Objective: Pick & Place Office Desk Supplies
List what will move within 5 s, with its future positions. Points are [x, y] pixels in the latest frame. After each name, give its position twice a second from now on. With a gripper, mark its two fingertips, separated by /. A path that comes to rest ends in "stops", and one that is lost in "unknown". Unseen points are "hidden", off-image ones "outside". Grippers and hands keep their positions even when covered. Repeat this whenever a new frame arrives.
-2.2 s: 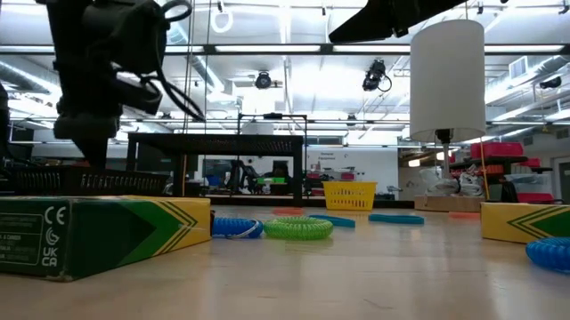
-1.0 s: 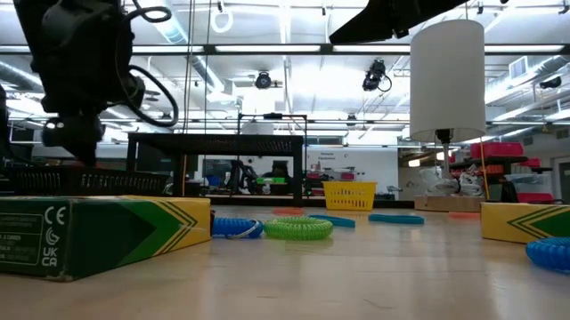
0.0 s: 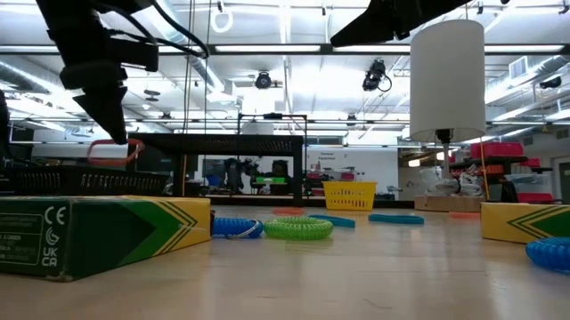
teal band: [332, 220] [332, 220] [332, 220] [332, 220] [332, 220] [328, 218] [317, 213] [298, 189] [254, 103] [248, 76] [248, 74]
robot's left gripper: [125, 138]/[124, 142] [110, 144]/[106, 148] [173, 124]/[171, 115] [215, 123]/[209, 110] [207, 97]/[202, 85] [192, 58]/[184, 39] [185, 52]/[176, 32] [185, 50]/[170, 24] [188, 63]/[170, 34] [213, 78]/[204, 46] [259, 89]/[258, 55]
robot's right gripper: [330, 42]/[332, 43] [332, 46]/[334, 48] [333, 58]/[331, 63] [327, 100]/[327, 106] [323, 168]/[322, 172] [318, 210]/[317, 210] [315, 222]/[316, 220] [272, 182]/[272, 181] [240, 71]/[240, 71] [243, 61]/[243, 61] [243, 56]/[243, 56]

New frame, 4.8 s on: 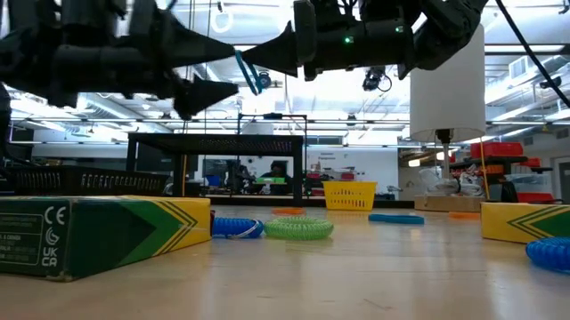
teal band: [248, 73] [248, 76] [250, 81] [247, 85] [209, 107] [171, 128] hidden hidden hidden hidden hidden
robot's left gripper: [239, 87]/[234, 52] [261, 94]/[264, 69] [260, 97]/[261, 97] [256, 98]/[256, 98] [235, 109]/[235, 109] [181, 137]/[181, 137] [119, 157]/[119, 157] [99, 172]/[98, 171] [106, 171]/[104, 172] [210, 76]/[210, 65] [243, 45]/[244, 36]
robot's right gripper: [243, 56]/[243, 56] [243, 58]/[243, 58] [242, 57]/[242, 57] [239, 58]/[242, 63] [250, 55]/[255, 64] [275, 105]/[276, 110] [284, 120]/[284, 124] [291, 128]/[291, 133] [294, 129]/[293, 135] [301, 152]/[303, 152] [300, 179]/[302, 176]

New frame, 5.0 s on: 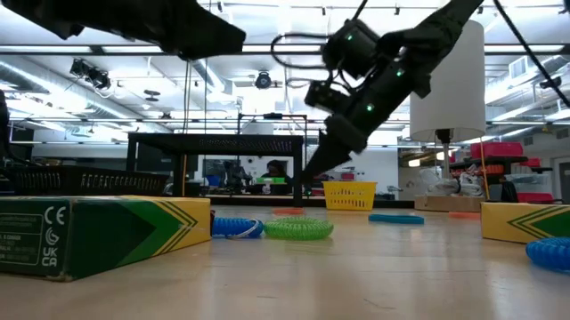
orange band: [289, 211] [289, 211] [289, 211] [285, 211] [282, 212] [281, 212] [283, 212] [277, 179] [266, 126] [256, 72] [248, 52]
black mesh monitor stand: [216, 158] [213, 158] [212, 158] [208, 158] [205, 157] stops
robot's left gripper: [243, 45]/[244, 36] [241, 58]/[242, 52] [240, 39]/[239, 31] [239, 32]/[238, 23] [239, 34]/[238, 25] [240, 29]/[239, 20] [239, 26]/[237, 16] [239, 26]/[237, 17] [237, 36]/[234, 27] [225, 39]/[198, 18] [244, 64]/[221, 44]
robot's right gripper: [300, 179]/[302, 176] [280, 195]/[283, 189] [284, 205]/[285, 198] [293, 218]/[291, 214] [298, 222]/[296, 216] [288, 216]/[288, 207] [289, 229]/[287, 222] [290, 226]/[290, 226] [255, 138]/[255, 138] [247, 44]/[247, 44] [237, 22]/[237, 22]

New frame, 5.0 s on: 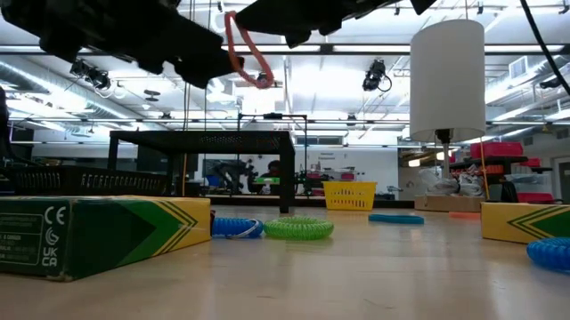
orange band: [248, 52] [236, 43] [234, 53] [181, 97] [127, 140] hidden hidden hidden hidden hidden hidden
robot's left gripper: [244, 64]/[221, 44] [248, 57]/[229, 40] [233, 80]/[233, 80] [160, 103]/[160, 103] [111, 141]/[111, 141] [97, 159]/[98, 161] [125, 144]/[129, 147] [221, 27]/[217, 7] [240, 54]/[232, 37] [242, 69]/[235, 55] [242, 68]/[235, 54]
robot's right gripper: [237, 22]/[237, 22] [234, 12]/[234, 12] [234, 16]/[233, 18] [271, 93]/[267, 101] [308, 154]/[302, 156] [320, 171]/[313, 171] [325, 174]/[316, 173] [355, 187]/[342, 185] [398, 199]/[381, 195] [418, 231]/[400, 227] [397, 232]/[394, 230]

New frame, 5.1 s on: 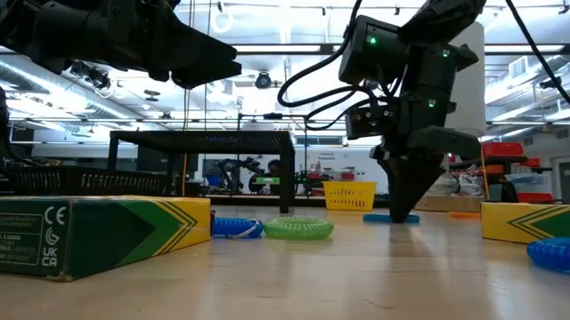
teal band: [391, 218] [340, 205] [293, 172] [249, 114] [244, 58] [240, 38] [242, 37] [234, 48] [183, 107] [133, 142] hidden
robot's left gripper: [242, 68]/[235, 54] [242, 67]/[234, 53] [241, 69]/[229, 53] [237, 67]/[212, 46] [233, 74]/[205, 52] [238, 58]/[218, 35] [245, 58]/[238, 49] [238, 72]/[238, 72] [193, 94]/[193, 94] [145, 137]/[145, 137] [96, 166]/[96, 166]
robot's right gripper: [395, 231]/[394, 231] [363, 217]/[363, 217] [296, 156]/[296, 156] [254, 92]/[254, 92] [251, 34]/[251, 34] [248, 14]/[248, 14] [247, 12]/[247, 12] [254, 32]/[252, 35] [290, 102]/[279, 114] [322, 162]/[315, 164] [335, 174]/[327, 175]

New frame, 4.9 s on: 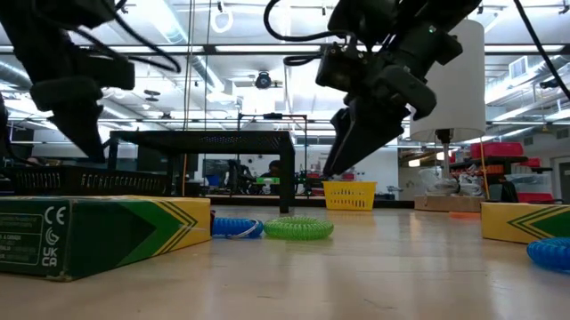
orange band: [466, 215] [466, 215] [466, 215] [466, 215] [466, 215] [466, 215] [466, 215] [469, 215] [470, 215] [444, 215] [374, 174]
robot's left gripper: [103, 161]/[103, 162] [91, 168]/[91, 169] [110, 160]/[113, 165] [202, 79]/[207, 77] [264, 1]/outside [286, 51]/[276, 39] [301, 84]/[295, 77] [302, 81]/[293, 69] [302, 80]/[293, 67] [301, 73]/[290, 59] [299, 77]/[286, 61]
robot's right gripper: [333, 173]/[325, 174] [342, 179]/[333, 180] [342, 179]/[334, 180] [336, 179]/[330, 178] [370, 201]/[364, 197] [421, 211]/[413, 206] [465, 207]/[454, 203] [481, 224]/[470, 221] [468, 227]/[465, 226] [453, 221]/[453, 221] [352, 157]/[352, 157]

